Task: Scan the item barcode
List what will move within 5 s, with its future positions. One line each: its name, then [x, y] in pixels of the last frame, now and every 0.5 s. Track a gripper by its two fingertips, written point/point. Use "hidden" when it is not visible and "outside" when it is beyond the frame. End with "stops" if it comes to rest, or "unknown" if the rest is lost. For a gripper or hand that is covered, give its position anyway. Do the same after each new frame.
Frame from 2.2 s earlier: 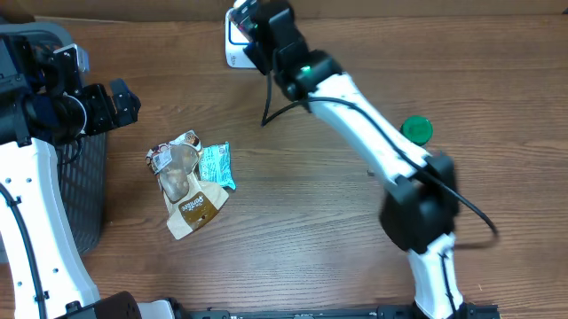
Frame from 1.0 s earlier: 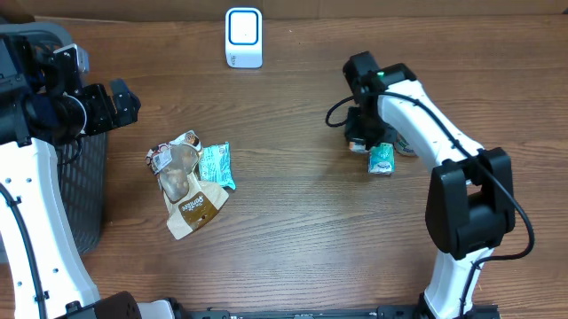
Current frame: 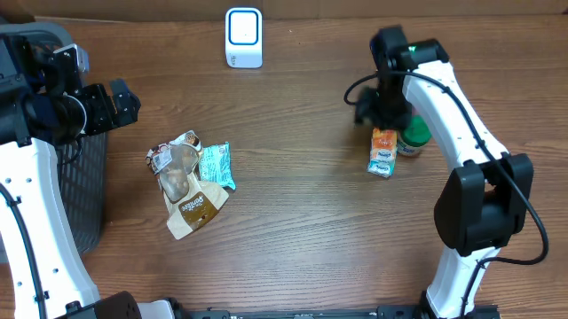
flat teal wipes packet: [216, 166] [216, 166] [216, 166] [229, 168] [252, 171] [259, 173] [258, 173] [262, 168] [265, 161] stops
robot's right gripper: [357, 122]/[382, 126] [264, 137]/[285, 137] [224, 174]/[243, 173] [236, 179]/[236, 179] [269, 178]/[282, 167] [257, 180]/[262, 178] [261, 204]/[263, 204] [274, 187]/[275, 187] [287, 170]/[291, 170] [310, 128]/[331, 130] [293, 139]/[314, 141]

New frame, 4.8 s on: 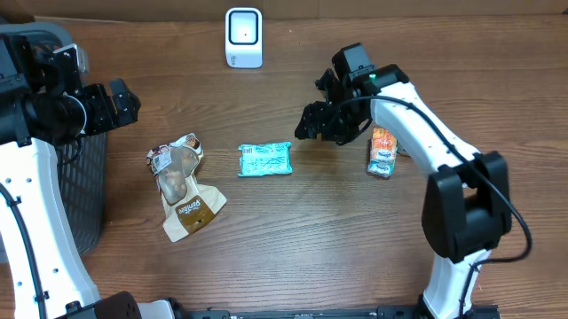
flat teal wipes packet: [264, 159] [264, 159] [264, 159] [259, 160] [271, 145] [283, 130] [299, 123] [294, 78] hidden hidden [251, 10]
robot's right gripper: [299, 136]/[320, 138] [284, 144]/[302, 145] [282, 155]/[296, 158] [268, 164]/[277, 166] [278, 163]/[278, 163] [295, 137]/[296, 137] [317, 136]/[317, 136] [317, 102]/[317, 102] [279, 9]/[279, 9] [262, 9]/[262, 9] [259, 7]/[259, 7]

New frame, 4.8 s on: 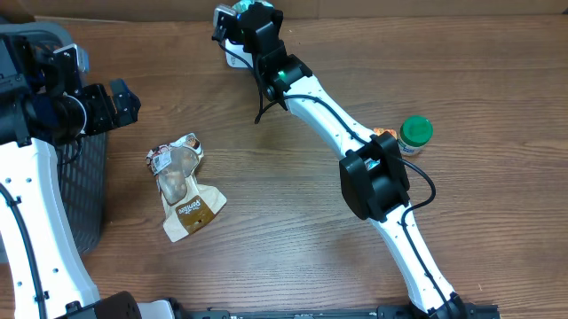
orange tissue pack: [383, 144] [383, 144] [383, 144] [383, 144] [383, 144] [383, 144] [377, 146] [367, 147] hidden hidden [370, 145]
flat teal wipes packet: [251, 11] [250, 8] hidden [341, 64] [345, 93] [350, 130] [345, 152] [334, 152] [335, 152] [339, 150] [343, 148]
robot's right gripper: [259, 8]/[259, 8] [258, 8]/[258, 7] [273, 2]/[273, 2] [348, 65]/[348, 65] [364, 118]/[364, 118] [361, 143]/[362, 144] [354, 144]/[378, 151] [320, 141]/[337, 142] [296, 157]/[307, 157] [323, 152]/[334, 154] [343, 150]/[353, 153]

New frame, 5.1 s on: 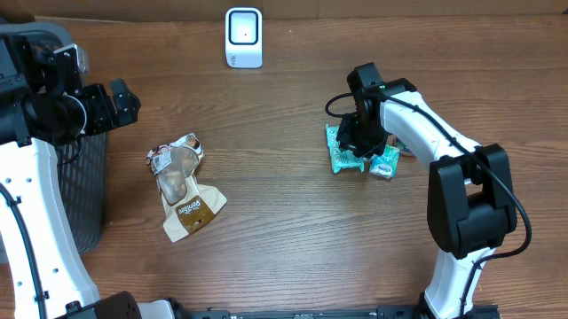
orange tissue pack: [370, 145] [374, 144] hidden [386, 141] stops
small teal tissue pack: [384, 162] [389, 165] [396, 168] stops
flat teal wipes packet: [343, 148] [353, 149] [361, 148] stops
beige and brown snack pouch: [184, 187] [184, 187] [184, 187] [184, 187] [184, 187] [184, 187] [190, 187] [204, 186] [247, 161] [253, 175] [253, 176]
robot's right gripper: [345, 149]/[354, 152] [354, 151]/[364, 153] [368, 149]/[377, 150] [367, 137]/[378, 139] [262, 131]/[290, 130] [197, 190]/[224, 177] [196, 199]/[213, 189] [219, 200]/[219, 200] [261, 174]/[261, 174] [262, 175]/[274, 170] [274, 153]/[299, 157]

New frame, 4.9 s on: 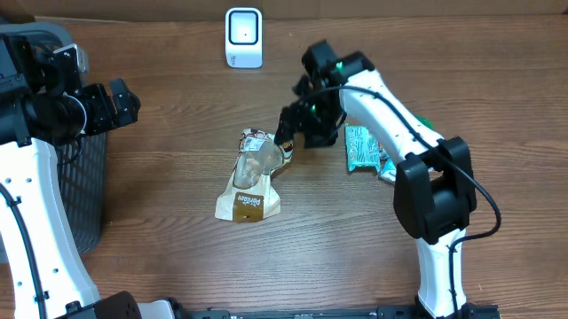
beige and brown snack pouch: [253, 175] [253, 177] [256, 173] [263, 155] [268, 137] [277, 139] hidden hidden [279, 9] [274, 16] [272, 23]
robot's right gripper: [279, 144]/[304, 147] [252, 168]/[276, 174] [258, 162]/[268, 164] [265, 150]/[265, 150] [272, 131]/[272, 131] [277, 139]/[277, 139] [291, 93]/[291, 93] [277, 10]/[277, 10] [272, 18]/[272, 18] [272, 18]/[272, 18] [271, 24]/[271, 24]

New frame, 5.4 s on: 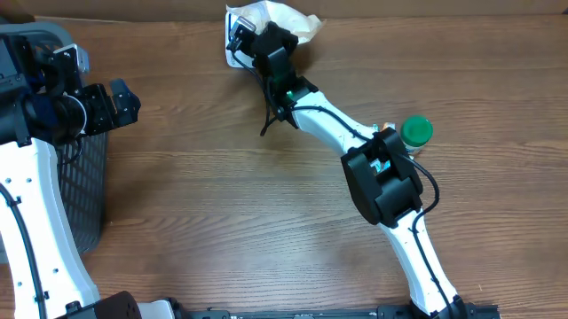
beige and brown snack pouch: [273, 26] [330, 58] [373, 139] [383, 163] [385, 169] [389, 167] stops
robot's right gripper: [275, 27]/[275, 27] [321, 46]/[321, 46] [355, 115]/[355, 115] [373, 142]/[376, 142] [364, 142]/[387, 140] [354, 114]/[389, 114] [357, 102]/[402, 104] [407, 124]/[471, 128] [417, 132]/[484, 130] [408, 105]/[468, 93] [416, 141]/[470, 131]

